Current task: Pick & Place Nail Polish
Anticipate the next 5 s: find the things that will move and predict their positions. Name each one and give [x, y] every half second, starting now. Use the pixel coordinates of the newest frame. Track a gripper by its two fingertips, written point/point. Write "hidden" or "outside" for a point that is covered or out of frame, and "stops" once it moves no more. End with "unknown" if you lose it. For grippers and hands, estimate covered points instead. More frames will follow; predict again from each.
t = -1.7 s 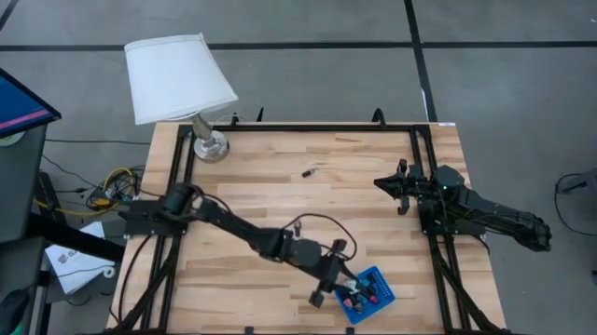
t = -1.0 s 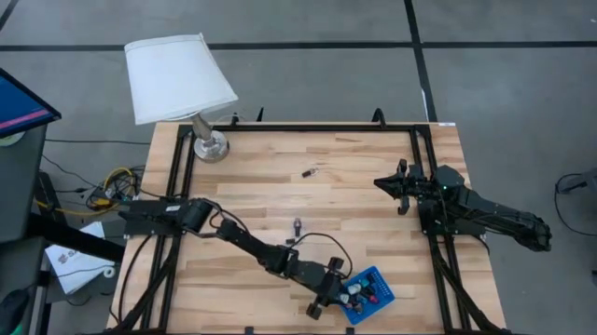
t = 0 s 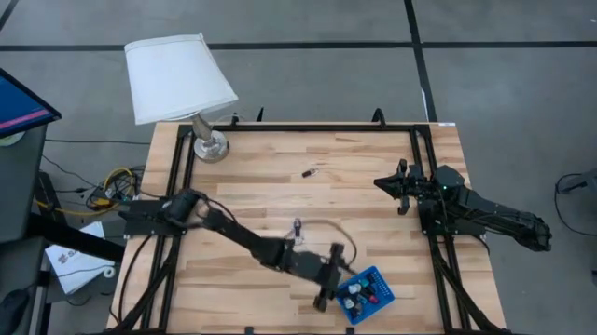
clear silvery nail polish bottle: [310, 172] [310, 172] [310, 172] [310, 172] [310, 172] [310, 172] [310, 173] [311, 173] [305, 166] [298, 158] [251, 155]
robot's left gripper: [359, 275]/[355, 291] [320, 175]/[325, 191] [302, 155]/[308, 169] [303, 156]/[309, 167] [305, 163]/[310, 175] [304, 167]/[309, 178] [305, 170]/[309, 178] [306, 173]/[307, 175] [308, 171]/[309, 173] [306, 161]/[307, 163] [259, 155]/[258, 158]

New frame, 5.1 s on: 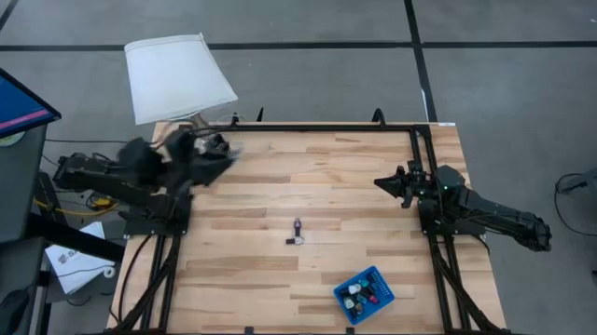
clear silvery nail polish bottle: [231, 154] [173, 154] [209, 143] [243, 126] [231, 93] [220, 68] [212, 82] [168, 120] [81, 132] [100, 138] [176, 148]
robot's left gripper: [236, 157]/[233, 160] [175, 159]/[170, 164] [228, 158]/[227, 162] [241, 129]/[245, 132] [224, 92]/[228, 95] [212, 67]/[218, 70] [216, 72]/[222, 75] [165, 114]/[173, 119] [102, 138]/[107, 147] [63, 124]/[58, 134] [187, 144]/[186, 152]
robot's right gripper: [373, 181]/[373, 181] [373, 181]/[373, 180] [373, 181]/[373, 180] [373, 181]/[373, 181] [373, 179]/[373, 178] [373, 179]/[373, 179] [373, 179]/[373, 179] [374, 178]/[374, 177] [374, 178]/[374, 177] [373, 180]/[373, 179] [387, 161]/[387, 160]

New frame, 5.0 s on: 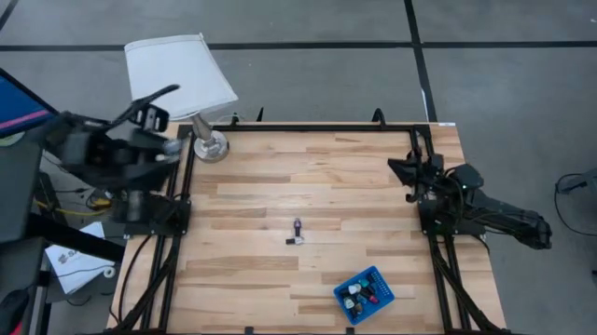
clear silvery nail polish bottle: [169, 149] [269, 134] [312, 145] [316, 150] [315, 150] [316, 153] [320, 150] [333, 143] [354, 179] [368, 242] [371, 274]
robot's left gripper: [178, 148]/[176, 157] [266, 133]/[267, 139] [307, 146]/[307, 150] [312, 150]/[312, 154] [312, 151]/[312, 155] [312, 151]/[311, 155] [312, 150]/[312, 155] [312, 146]/[310, 162] [296, 141]/[294, 156] [287, 138]/[285, 153] [288, 138]/[285, 153]
robot's right gripper: [386, 162]/[386, 161] [381, 152]/[383, 144] [350, 147]/[351, 129] [322, 156]/[318, 132] [314, 165]/[307, 140] [312, 158]/[309, 147] [311, 155]/[309, 147] [330, 139]/[329, 134] [348, 177]/[347, 172] [366, 250]/[366, 245] [373, 284]/[372, 280]

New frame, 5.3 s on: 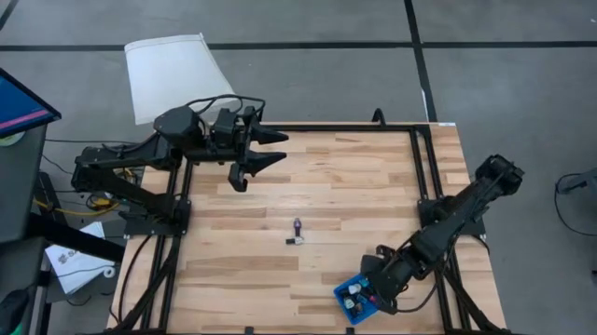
robot's left gripper: [288, 138]/[286, 153] [288, 138]/[286, 154] [288, 138]/[286, 154] [288, 138]/[286, 153] [288, 138]/[286, 153] [289, 150]/[288, 165] [285, 183]/[286, 196] [284, 216]/[285, 228] [293, 234]/[294, 246] stops
robot's right gripper: [371, 292]/[371, 288] [372, 292]/[372, 288] [372, 291]/[372, 287] [370, 293]/[371, 289] [369, 295]/[370, 290] [370, 301]/[371, 288] [371, 259]/[369, 249] [391, 213]/[388, 202] [413, 190]/[409, 179] [424, 182]/[419, 173] [424, 182]/[418, 173]

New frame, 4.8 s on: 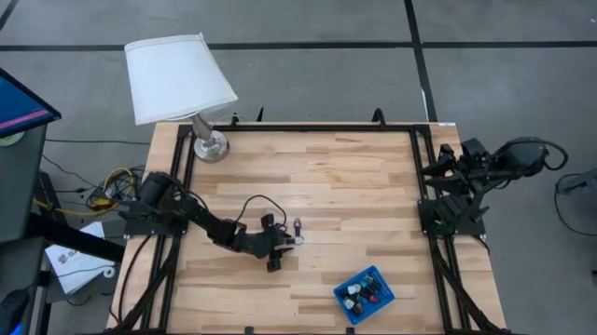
white nail polish bottle: [295, 241] [295, 241] [295, 240] [294, 244] [292, 232] [280, 199] [229, 160] [160, 149] [169, 157] [211, 151] [233, 133]
robot's left gripper: [291, 237]/[293, 248] [292, 237]/[294, 245] [292, 240]/[293, 243] [294, 243]/[294, 246] [291, 235]/[292, 238] [284, 199]/[285, 201] [245, 158]/[243, 161] [156, 155]/[151, 160] [168, 160]/[164, 165] [245, 157]/[245, 161] [255, 135]/[258, 139]
robot's right gripper: [424, 182]/[419, 173] [424, 182]/[418, 174] [424, 182]/[418, 174] [423, 183]/[418, 174] [423, 181]/[418, 172] [422, 175]/[418, 166] [421, 170]/[418, 161] [421, 168]/[418, 160] [421, 166]/[419, 159] [425, 161]/[425, 161] [432, 156]/[432, 156]

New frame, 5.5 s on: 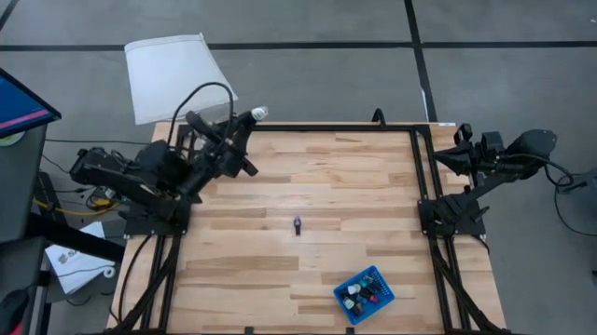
white nail polish bottle: [256, 114] [225, 146] [188, 187] [120, 231] [51, 275] [78, 266] [220, 182] [235, 143] [263, 144] [300, 168] [321, 185]
robot's left gripper: [251, 113]/[255, 117] [249, 127]/[253, 131] [191, 178]/[196, 185] [10, 230]/[10, 241] outside [95, 264]/[93, 273] [223, 178]/[226, 184] [230, 137]/[234, 142] [257, 140]/[259, 144] [296, 161]/[298, 165] [335, 198]/[335, 202]

